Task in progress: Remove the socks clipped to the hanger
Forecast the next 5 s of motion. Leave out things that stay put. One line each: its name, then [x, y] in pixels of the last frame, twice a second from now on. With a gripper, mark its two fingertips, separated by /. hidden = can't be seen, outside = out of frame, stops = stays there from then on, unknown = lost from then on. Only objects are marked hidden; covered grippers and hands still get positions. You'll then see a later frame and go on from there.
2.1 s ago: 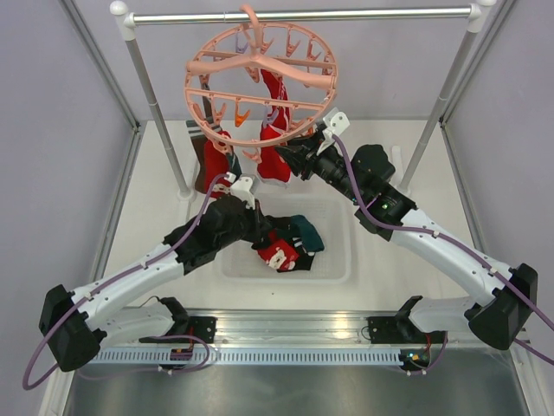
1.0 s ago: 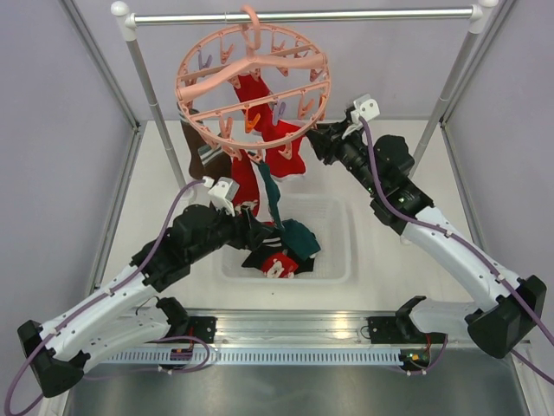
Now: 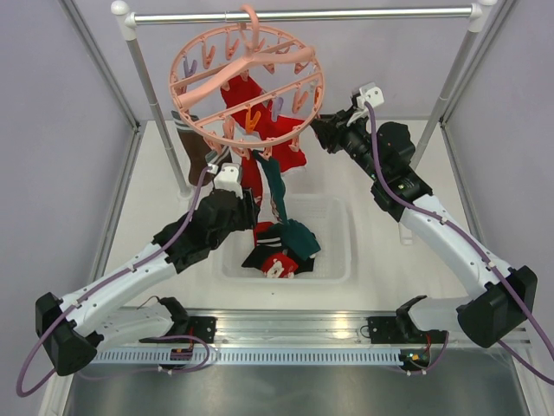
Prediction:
teal patterned sock: [274, 186] [273, 187] [275, 189] [282, 193] [294, 193] [299, 191] [299, 192] [299, 192] [299, 192] [298, 191] [296, 203]
red Santa sock: [253, 191] [255, 191] [251, 190] [244, 188] [255, 188] [260, 189] [258, 191] [264, 190] stops
brown sock with striped cuff: [220, 179] [221, 180] [221, 181] [221, 183] [226, 185] [231, 185] [232, 185] stops
brown sock with striped cuff: [192, 148] [191, 151] [191, 152] [191, 151] [199, 157] [203, 162] [202, 163] [206, 165] [205, 164] [205, 167] [204, 170]
robot's left gripper: [243, 206]/[258, 207] [252, 205]/[273, 209] [265, 210]/[286, 215] [281, 212]/[281, 212] [299, 210]/[299, 210] [303, 209]/[303, 209] [303, 211]/[303, 211] [303, 211]/[303, 211] [302, 212]/[302, 212] [301, 212]/[301, 212] [303, 223]/[303, 223]
robot's right gripper: [312, 119]/[319, 116] [311, 119]/[317, 117] [310, 120]/[316, 118] [309, 122]/[315, 119] [308, 135]/[325, 126] [320, 160]/[337, 149] [287, 169]/[302, 155] [279, 159]/[296, 144] [276, 153]/[293, 140] [281, 144]/[287, 140] [281, 137]/[288, 133]

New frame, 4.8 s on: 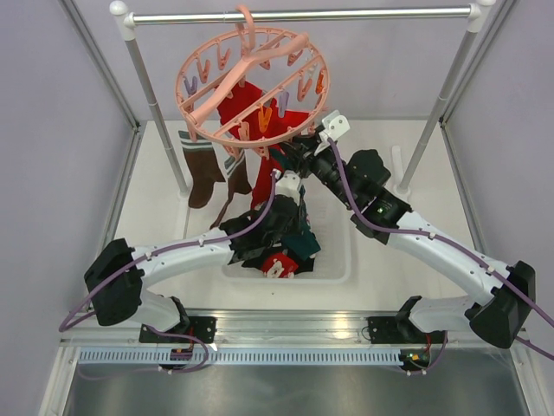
teal patterned sock: [296, 191] [296, 221] [307, 232] [317, 249] [313, 248] [308, 247] stops
red Santa sock: [262, 188] [266, 190] [265, 193] [268, 193] [268, 193] [267, 193] [269, 193] [271, 192] [281, 192] [288, 190] [291, 190]
brown sock with striped cuff: [235, 184] [236, 185] [237, 187] [236, 187] [237, 187] [237, 186] [238, 185] [236, 185] [236, 186] [242, 189] [245, 192]
brown sock with striped cuff: [202, 168] [207, 172] [203, 174] [205, 173] [204, 173] [204, 173] [204, 174] [204, 172] [204, 173] [208, 180] [211, 181]
robot's left gripper: [302, 213]/[302, 213] [300, 232]/[300, 232] [312, 242]/[312, 242] [305, 241]/[318, 247] [300, 241]/[316, 252] [267, 227]/[285, 237] [244, 222]/[268, 227] [261, 214]/[277, 218] [284, 214]/[284, 214] [293, 209]/[293, 209] [295, 210]/[295, 210]
robot's right gripper: [281, 140]/[287, 136] [281, 138]/[287, 133] [281, 138]/[287, 133] [281, 138]/[287, 134] [281, 139]/[287, 134] [282, 140]/[288, 136] [281, 140]/[288, 136] [280, 141]/[286, 137] [279, 144]/[288, 138] [291, 153]/[308, 141] [275, 166]/[291, 152]

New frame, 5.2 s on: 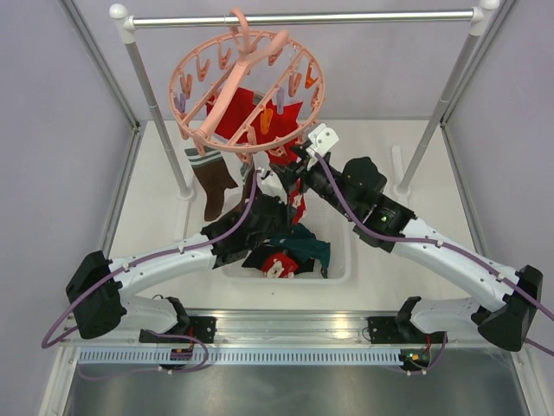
red Santa sock: [292, 191] [292, 191] [290, 204] [292, 222] [291, 226] [286, 225] stops
brown sock with striped cuff: [245, 192] [247, 193] [252, 194] [259, 192] [262, 192] [261, 192] [260, 193] [261, 192] [267, 192] [286, 191] [292, 188]
brown sock with striped cuff: [212, 180] [211, 183] [213, 183] [213, 183] [214, 183] [214, 184] [214, 183] [214, 183] [217, 184] [225, 189] [221, 188]
robot's left gripper: [296, 210]/[296, 210] [296, 211]/[296, 211] [296, 213]/[296, 213] [293, 224]/[299, 226] [299, 236]/[315, 245] [283, 240]/[295, 252] [248, 230]/[269, 233] [253, 229]/[272, 231] [282, 215]/[282, 215] [301, 215]/[301, 215] [308, 217]/[308, 217]
robot's right gripper: [271, 163]/[289, 147] [265, 154]/[282, 140] [274, 142]/[279, 138] [274, 142]/[279, 138] [274, 142]/[279, 139] [274, 143]/[279, 140] [274, 144]/[280, 140] [275, 144]/[280, 140] [278, 142]/[283, 138] [279, 152]/[300, 139] [290, 165]/[309, 151]

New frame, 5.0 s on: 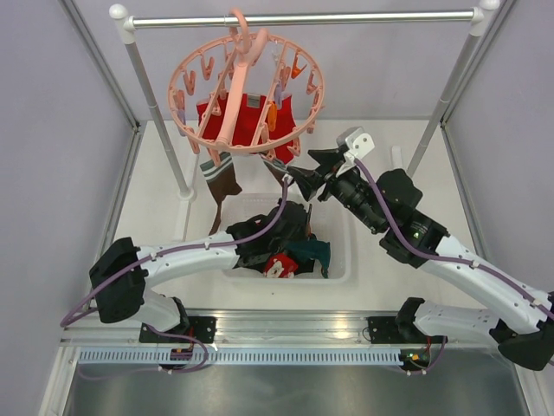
brown sock with striped cuff: [293, 188] [294, 189] [294, 190] [297, 200] [299, 212] [286, 228] [275, 231] [271, 231] stops
brown sock with striped cuff: [221, 188] [222, 187] [225, 187] [224, 186] [223, 184] [225, 184] [229, 185] [233, 184] [234, 183] [234, 182] [243, 183]
robot's left gripper: [308, 217]/[308, 217] [308, 220]/[308, 220] [309, 223]/[309, 223] [310, 224]/[310, 224] [306, 216]/[306, 216] [275, 225]/[276, 225] [267, 227]/[287, 231] [278, 224]/[293, 234] [233, 212]/[250, 216] [221, 217]/[247, 219] [229, 217]/[238, 217]
robot's right gripper: [288, 166]/[308, 151] [269, 162]/[287, 145] [263, 160]/[282, 142] [266, 152]/[273, 145] [271, 146]/[273, 144] [279, 141]/[281, 139] [286, 137]/[289, 136] [288, 136]/[291, 135] stops

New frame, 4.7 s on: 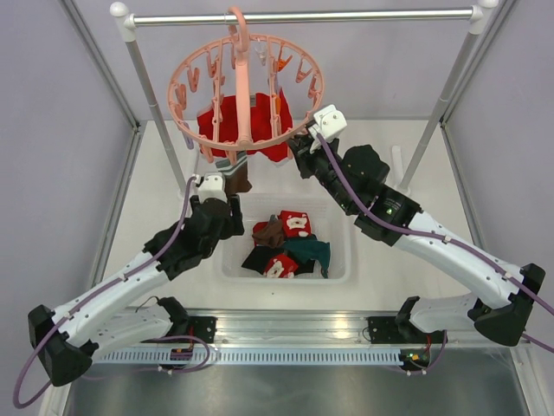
brown sock with striped cuff: [235, 182] [247, 184] [247, 189] [244, 187] [265, 195] [278, 196] [288, 195] [292, 194] [291, 193] [284, 217] [275, 225]
red sock with white trim: [245, 126] [247, 126] [244, 127] [247, 127] [245, 130] [244, 132] [244, 134] stops
robot's left gripper: [217, 215]/[240, 215] [237, 215]/[237, 215] [231, 216]/[249, 217] [248, 215]/[248, 215] [277, 214]/[277, 214] [295, 205]/[295, 205] [300, 208]/[300, 208] [301, 209]/[301, 209] [301, 209]/[301, 209] [292, 213]/[292, 213] [262, 237]/[262, 237]
robot's right gripper: [290, 137]/[293, 136] [291, 137]/[293, 135] [291, 136]/[293, 135] [290, 136]/[293, 134] [281, 145]/[299, 135] [295, 157]/[314, 144] [278, 166]/[294, 152] [271, 156]/[291, 140] [280, 143]/[285, 140] [287, 138]/[290, 137] [288, 138]/[291, 136]

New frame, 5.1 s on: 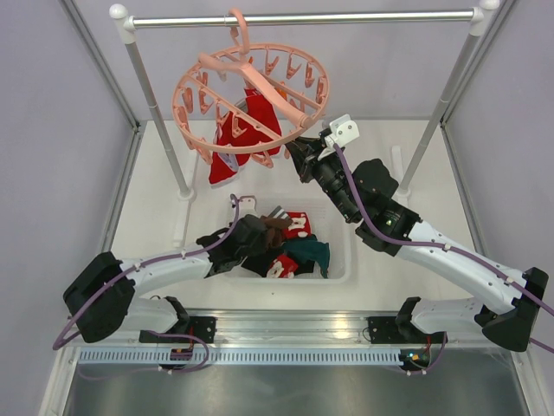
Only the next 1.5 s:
robot's left gripper: [257, 240]/[260, 240] [252, 236]/[271, 237] [240, 230]/[265, 234] [235, 222]/[259, 228]
robot's right gripper: [288, 138]/[291, 136] [292, 138]/[295, 136] [289, 144]/[308, 136] [302, 178]/[335, 168]

